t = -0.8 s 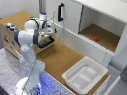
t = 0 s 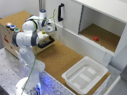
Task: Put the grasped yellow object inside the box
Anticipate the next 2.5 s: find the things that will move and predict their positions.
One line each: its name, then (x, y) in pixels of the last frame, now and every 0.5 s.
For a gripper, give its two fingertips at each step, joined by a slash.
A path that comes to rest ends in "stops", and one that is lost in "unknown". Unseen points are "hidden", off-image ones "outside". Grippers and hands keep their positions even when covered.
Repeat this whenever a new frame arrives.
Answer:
yellow block: (43, 32) (50, 32) (58, 37) hidden hidden hidden
gripper: (46, 30)/(43, 31) (52, 29)/(49, 30) (60, 35)/(58, 34) (73, 46)/(71, 45) (86, 60)/(85, 58) (86, 71)/(86, 68)

